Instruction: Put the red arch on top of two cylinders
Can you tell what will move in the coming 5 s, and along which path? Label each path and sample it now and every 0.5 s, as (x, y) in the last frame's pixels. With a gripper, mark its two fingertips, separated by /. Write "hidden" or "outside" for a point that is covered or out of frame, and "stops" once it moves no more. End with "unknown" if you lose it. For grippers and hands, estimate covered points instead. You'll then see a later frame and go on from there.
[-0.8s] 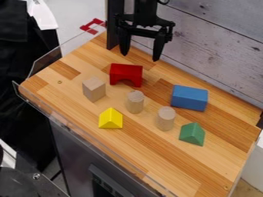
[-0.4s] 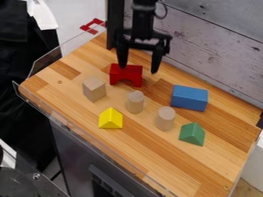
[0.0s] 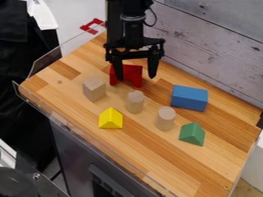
red arch block: (126, 75) (126, 74) (125, 74) (125, 74) (126, 74) (133, 68) (151, 49) (177, 49) (178, 79) (174, 87) (168, 89)
black robot gripper: (120, 81)/(152, 78) (117, 76)/(142, 65) (113, 71)/(132, 51) (116, 79)/(133, 61) (118, 84)/(134, 67) (122, 76)/(138, 64) (135, 52)/(156, 46) (159, 52)/(183, 45) (161, 83)/(184, 75) (157, 93)/(179, 83) (152, 95)/(173, 84)

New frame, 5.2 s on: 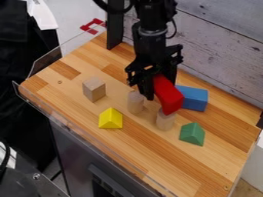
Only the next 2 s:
red arch block: (167, 94) (163, 96) (160, 96) (158, 96) (155, 95)
black robot gripper: (150, 100)/(172, 88) (148, 103)/(167, 89) (145, 105)/(163, 90) (143, 105)/(161, 89) (141, 104)/(158, 88)

